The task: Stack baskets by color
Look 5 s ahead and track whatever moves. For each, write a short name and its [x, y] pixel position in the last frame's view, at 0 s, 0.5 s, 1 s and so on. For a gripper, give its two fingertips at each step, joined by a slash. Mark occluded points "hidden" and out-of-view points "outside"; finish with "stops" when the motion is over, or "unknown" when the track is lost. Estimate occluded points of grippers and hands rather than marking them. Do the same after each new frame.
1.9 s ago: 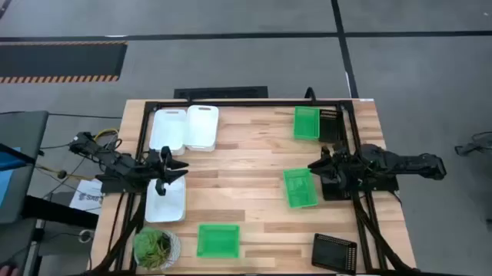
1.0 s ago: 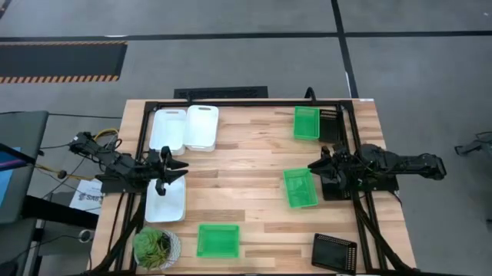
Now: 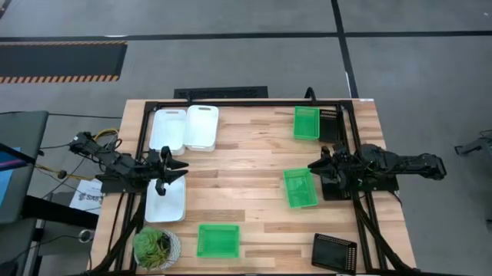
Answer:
black plastic basket: [335, 182] [335, 182] [335, 182] [335, 182] [335, 182] [335, 182] [335, 182] [335, 182] [337, 182] [335, 159] [334, 136]
robot's left gripper: [188, 165]/[188, 171] [188, 160]/[188, 165] [186, 156]/[186, 161] [181, 146]/[180, 154] stops
robot's right gripper: [310, 171]/[307, 167] [308, 160]/[307, 157] [314, 146]/[313, 142] [322, 138]/[324, 135] [329, 155]/[333, 150] [332, 185]/[339, 176] [326, 192]/[337, 187] [321, 184]/[331, 180] [322, 183]/[330, 181] [322, 179]/[323, 179] [327, 137]/[328, 137]

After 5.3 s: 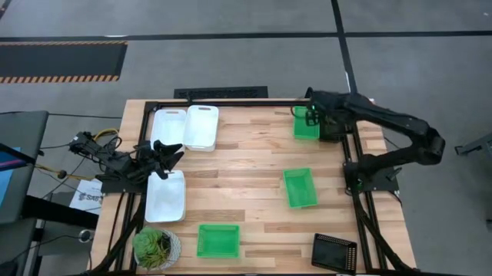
black plastic basket: [333, 123] [325, 122] [316, 122] [308, 121] stops
black plastic basket: [331, 126] [323, 125] [316, 124] [309, 123] stops
black plastic basket: [334, 254] [334, 254] [334, 254] [334, 254] [334, 254] [334, 254] [334, 254] [334, 254] [334, 254] [330, 253] [324, 252]
green plastic basket: [307, 123] [298, 123] [289, 123] [281, 123] stops
robot's right gripper: [325, 118]/[326, 118] [323, 122]/[324, 122] [310, 125]/[311, 125] [295, 123]/[296, 122] [295, 121]/[301, 120] [307, 160]/[316, 157] [316, 219]/[322, 212] [331, 242]/[335, 233] [335, 242]/[338, 234] [335, 237]/[337, 234] [331, 236]/[331, 236]

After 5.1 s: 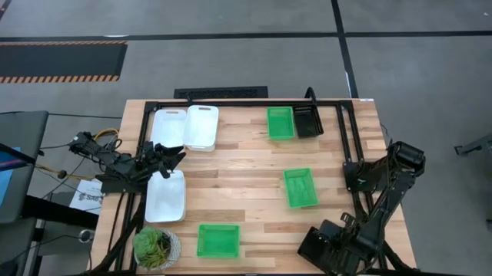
black plastic basket: [323, 252] [314, 238] [305, 174] [312, 124] [307, 110] [306, 111] [308, 114] [307, 118] [306, 121] stops
robot's right gripper: [331, 238]/[331, 238] [325, 228]/[325, 227] [321, 168]/[321, 168] [326, 119]/[326, 119] [320, 109]/[320, 109] [318, 111]/[318, 111] [318, 112]/[318, 112] [319, 113]/[319, 113] [315, 118]/[315, 118] [313, 121]/[316, 121] [311, 115]/[316, 115]

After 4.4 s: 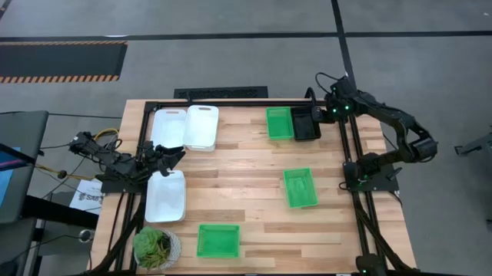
green plastic basket: [300, 188] [300, 188] [300, 188] [300, 188] [300, 188] [300, 188] [300, 188] [301, 188] [295, 179] [287, 148] [282, 119]
robot's right gripper: [314, 121]/[315, 121] [311, 117]/[315, 117] [315, 122]/[320, 122] [314, 154]/[319, 153] [314, 182]/[320, 180] [310, 187]/[320, 184] [308, 182]/[316, 181] [309, 184]/[312, 184] [303, 180]/[303, 180] [293, 142]/[293, 142] [287, 114]/[288, 114]

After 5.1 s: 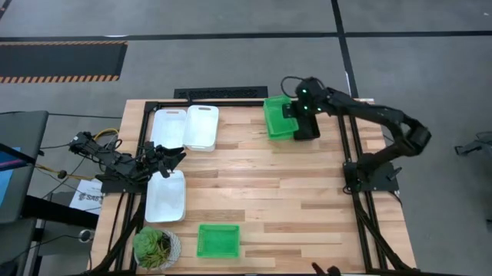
robot's right gripper: [286, 112]/[286, 112] [281, 113]/[281, 113] [285, 112]/[286, 112] [284, 114]/[285, 114] [283, 116]/[284, 116] [284, 117]/[286, 117] [282, 117]/[287, 117] [282, 113]/[289, 112] [269, 139]/[275, 137] [234, 182]/[237, 176] [216, 214]/[217, 206]

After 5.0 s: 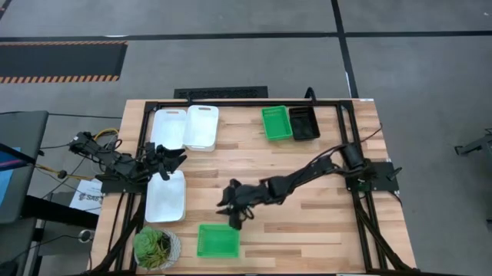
green plastic basket: [218, 241] [218, 241] [220, 239] [219, 232] [223, 199] [257, 148] [276, 122] stops
robot's right gripper: [216, 214]/[217, 206] [214, 225]/[213, 217] [218, 230]/[218, 222] [222, 225]/[222, 221] [222, 195]/[222, 194] [268, 135]/[268, 135] [287, 115]/[287, 115] [282, 116]/[282, 116] [283, 115]/[283, 115] [280, 120]/[280, 120] [282, 120]/[283, 120]

